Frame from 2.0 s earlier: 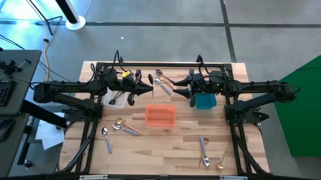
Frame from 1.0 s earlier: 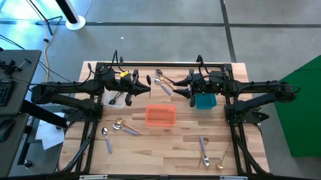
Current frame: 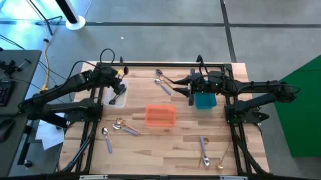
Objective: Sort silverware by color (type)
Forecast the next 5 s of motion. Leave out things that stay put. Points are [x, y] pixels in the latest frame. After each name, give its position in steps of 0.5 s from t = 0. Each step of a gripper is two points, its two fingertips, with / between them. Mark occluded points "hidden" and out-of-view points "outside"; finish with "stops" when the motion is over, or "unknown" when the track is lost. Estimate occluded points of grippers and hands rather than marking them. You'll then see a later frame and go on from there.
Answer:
black spoon: [123, 75] [116, 76] [117, 81] [118, 85] [118, 91] [118, 92] stops
robot's left gripper: [120, 80]/[120, 80] [113, 82]/[113, 82] [114, 89]/[114, 89] [115, 91]/[115, 91] [116, 94]/[116, 94] [117, 96]/[117, 96] [117, 97]/[118, 97] [117, 97]/[118, 98] [116, 96]/[119, 98] [118, 93]/[121, 96] [119, 83]/[122, 86]

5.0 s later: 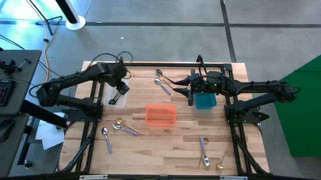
robot's left gripper: [119, 83]/[122, 86] [127, 64]/[129, 68] [140, 76]/[140, 82] [142, 80]/[142, 85] stops
robot's right gripper: [173, 89]/[174, 84] [173, 89]/[174, 84] [173, 88]/[174, 83] [173, 89]/[174, 84] [173, 89]/[174, 84] [173, 89]/[174, 84] [173, 89]/[174, 84] [173, 89]/[174, 84] [173, 88]/[174, 83] [173, 87]/[174, 82] [173, 80]/[175, 77]

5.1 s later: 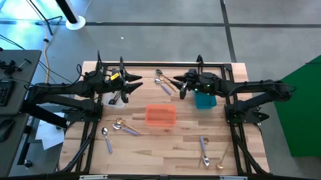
black spoon: [165, 77] [165, 77] [165, 77] [165, 77] [168, 77] [170, 83] [173, 88] stops
gold spoon: [168, 83] [168, 83] [168, 83] [168, 83] [168, 84] [169, 88] [171, 91] stops
robot's right gripper: [171, 81]/[173, 78] [167, 74]/[170, 72] [168, 79]/[171, 77] [169, 81]/[172, 79] [172, 82]/[174, 81] [178, 91]/[179, 90] [176, 92]/[177, 90] [176, 89]/[177, 87] [174, 86]/[175, 85] [173, 86]/[175, 84] [172, 88]/[175, 85]

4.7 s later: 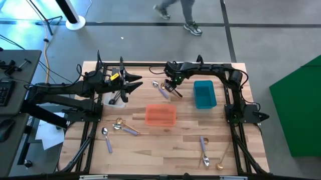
black spoon: [174, 88] [174, 88] [174, 88] [174, 87] [176, 87] [178, 86] [177, 86] [170, 87] [169, 86] [169, 84] [163, 82]
robot's left gripper: [142, 78]/[143, 82] [142, 78]/[143, 82] [142, 78]/[143, 82] [142, 78]/[143, 83] [142, 78]/[143, 82] [142, 78]/[143, 83] [142, 78]/[143, 83] [142, 78]/[143, 83] [143, 79]/[143, 84] [143, 79]/[143, 84] [158, 88]/[158, 93]
robot's right gripper: [172, 86]/[175, 84] [172, 89]/[175, 86] [173, 88]/[175, 86] [174, 90]/[175, 88] [175, 89]/[175, 89] [176, 84]/[176, 84] [180, 89]/[180, 89] [169, 90]/[169, 90] [169, 87]/[169, 87] [168, 86]/[168, 86] [161, 84]/[161, 84]

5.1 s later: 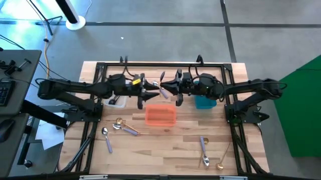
black spoon: [161, 82] [161, 83] [160, 83] [155, 81] [137, 80] [127, 78] [127, 78] [127, 78] [118, 79] [118, 84] [120, 90]
robot's left gripper: [160, 89]/[160, 94] [165, 90]/[165, 93] [165, 91]/[165, 91] [157, 86]/[157, 86] [135, 83]/[135, 83] [134, 83]/[135, 84] [134, 83]/[135, 84] [134, 83]/[135, 83] [114, 86]/[115, 86] [112, 96]/[113, 96] [114, 99]/[115, 99]
robot's right gripper: [160, 85]/[160, 85] [160, 85]/[160, 85] [160, 86]/[160, 85] [165, 85]/[166, 80] [178, 81]/[179, 74] [176, 83]/[177, 76] [176, 92]/[176, 84] [176, 90]/[176, 83] [176, 89]/[176, 82] [171, 91]/[172, 84] [171, 91]/[172, 84]

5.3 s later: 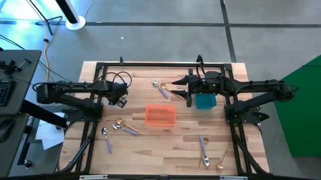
robot's left gripper: [115, 99]/[115, 99] [117, 98]/[117, 99] [116, 98]/[118, 99] [116, 97]/[119, 99] [118, 93]/[122, 95] [123, 73]/[126, 76] [132, 72]/[133, 77] [136, 77]/[137, 82] stops
robot's right gripper: [171, 91]/[172, 84] [171, 91]/[172, 85] [171, 92]/[172, 85] [171, 92]/[172, 85] [171, 92]/[172, 85] [171, 92]/[172, 85] [171, 91]/[172, 85] [171, 91]/[172, 84] [171, 91]/[172, 84] [171, 90]/[172, 84] [170, 83]/[173, 78]

